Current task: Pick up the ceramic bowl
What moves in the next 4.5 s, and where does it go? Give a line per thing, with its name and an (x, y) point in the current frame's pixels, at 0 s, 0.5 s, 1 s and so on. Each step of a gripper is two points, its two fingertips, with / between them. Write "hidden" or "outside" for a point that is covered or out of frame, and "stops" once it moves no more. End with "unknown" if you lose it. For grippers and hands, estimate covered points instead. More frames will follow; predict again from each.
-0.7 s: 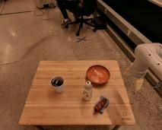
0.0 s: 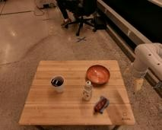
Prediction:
red-orange ceramic bowl: (98, 75) (98, 75) (98, 75) (98, 75) (98, 75) (98, 75) (98, 75) (98, 74) (99, 72) (100, 69)
robot's right gripper: (134, 89)/(122, 74) (134, 89)/(122, 74) (134, 89)/(122, 74) (133, 89)/(121, 74) (123, 86)/(111, 72) (115, 86)/(104, 74) (109, 86)/(100, 76) (105, 83)/(102, 80) (105, 80)/(103, 77) (106, 76)/(104, 73)

